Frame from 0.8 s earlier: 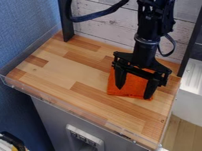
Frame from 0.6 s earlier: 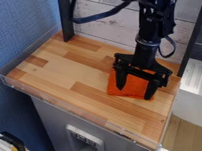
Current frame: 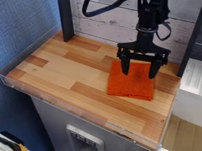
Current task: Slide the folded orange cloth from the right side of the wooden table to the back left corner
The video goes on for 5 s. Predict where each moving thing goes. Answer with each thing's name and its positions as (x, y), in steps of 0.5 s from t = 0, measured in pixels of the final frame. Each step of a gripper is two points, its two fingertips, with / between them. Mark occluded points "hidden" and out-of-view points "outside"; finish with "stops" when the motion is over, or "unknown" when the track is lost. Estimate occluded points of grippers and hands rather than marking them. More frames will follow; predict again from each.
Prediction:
folded orange cloth: (131, 80) (131, 80) (131, 80) (131, 80) (131, 80) (131, 80) (130, 80) (127, 79) (111, 73) (87, 62) (70, 55)
black robot gripper: (126, 75)/(151, 78) (125, 69)/(149, 70) (129, 65)/(150, 66) (133, 61)/(151, 62) (136, 63)/(149, 64) (139, 67)/(146, 67) (140, 69)/(143, 70) (137, 70)/(141, 71) (124, 67)/(127, 67) (100, 58)/(104, 59) (84, 52)/(87, 53)

